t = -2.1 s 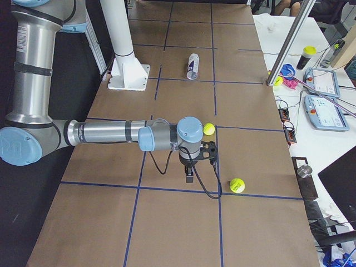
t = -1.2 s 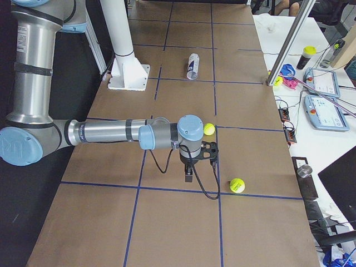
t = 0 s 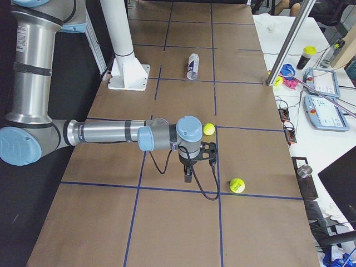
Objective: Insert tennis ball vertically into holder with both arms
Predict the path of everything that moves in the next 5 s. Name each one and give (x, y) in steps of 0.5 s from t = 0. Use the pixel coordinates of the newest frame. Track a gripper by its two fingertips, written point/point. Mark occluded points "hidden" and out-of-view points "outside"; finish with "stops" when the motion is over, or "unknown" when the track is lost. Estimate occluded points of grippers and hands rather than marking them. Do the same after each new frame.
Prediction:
robot's left gripper: outside outside/(196, 3) (204, 13)/(198, 16) (201, 35)/(191, 38) (199, 52)/(187, 54) (196, 62)/(184, 64) (195, 67)/(183, 68) (196, 70)/(184, 71) (197, 73)/(185, 74) (197, 74)/(186, 75) (197, 74)/(189, 75)

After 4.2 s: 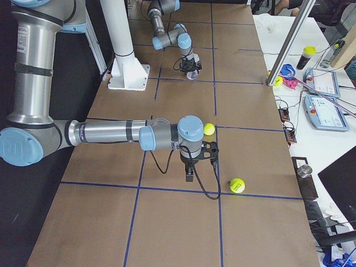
robot's left gripper: (197, 74)/(185, 75) (197, 74)/(186, 75) (198, 73)/(190, 75) (203, 64)/(194, 68) (207, 57)/(199, 62) (206, 58)/(199, 62) (203, 60)/(196, 64) (201, 61)/(194, 65) stops
robot's right gripper: (190, 159)/(190, 178) (190, 159)/(190, 178) (190, 158)/(190, 177) (191, 158)/(190, 177) (193, 152)/(194, 171) (195, 143)/(199, 161) (203, 132)/(208, 148) (209, 125)/(214, 139) (210, 119)/(214, 133) (206, 122)/(210, 134) (205, 124)/(210, 136)

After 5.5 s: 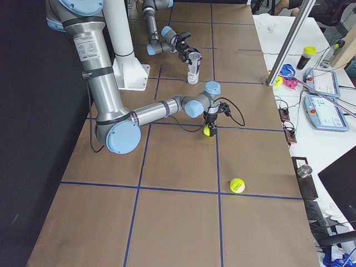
yellow tennis ball: (209, 130) (206, 103) (202, 77) (199, 55) (196, 52) (194, 49) hidden hidden hidden hidden hidden
robot's right gripper: (207, 126)/(211, 136) (209, 113)/(213, 120) (206, 75)/(208, 83) (198, 51)/(198, 60) (193, 47)/(193, 55) (194, 47)/(194, 55) (195, 46)/(195, 57) (196, 46)/(196, 58) (206, 65)/(207, 76) (221, 100)/(226, 111) (237, 138)/(245, 150)

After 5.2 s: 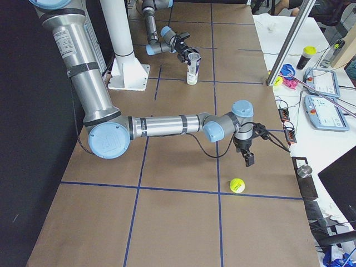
yellow tennis ball with logo: (237, 186) (237, 186) (237, 186) (237, 185) (233, 167) (224, 133) (216, 99) (205, 69) (194, 53) (192, 52) (192, 60)
robot's right gripper: (239, 152)/(247, 165) (237, 170)/(246, 184) (234, 176)/(243, 189) (232, 179)/(241, 191) (236, 177)/(243, 186) (242, 145)/(248, 154) (225, 101)/(228, 109) (204, 64)/(203, 73) (194, 49)/(192, 57) stops

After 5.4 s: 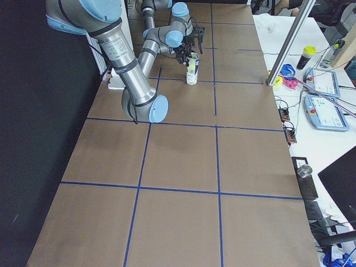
robot's left gripper: (198, 62)/(189, 67) (198, 62)/(189, 67) (198, 62)/(189, 66) (198, 55)/(188, 59) (204, 43)/(194, 46) (217, 37)/(210, 41) (227, 34)/(221, 39) (227, 24)/(223, 29) (224, 3)/(221, 8) outside outside
robot's right gripper: (193, 47)/(190, 57) (193, 47)/(190, 57) (196, 45)/(192, 57) (208, 52)/(204, 64) (214, 65)/(210, 78) (217, 84)/(215, 98) (222, 105)/(223, 119) (225, 126)/(228, 142) (223, 149)/(227, 166) (212, 165)/(216, 184) (209, 169)/(212, 188)

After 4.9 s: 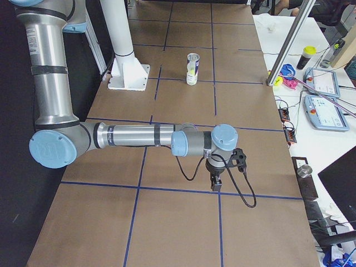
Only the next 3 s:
robot's right gripper: (210, 168)/(213, 187) (207, 169)/(210, 189) (208, 167)/(210, 186) (204, 163)/(207, 182) stops

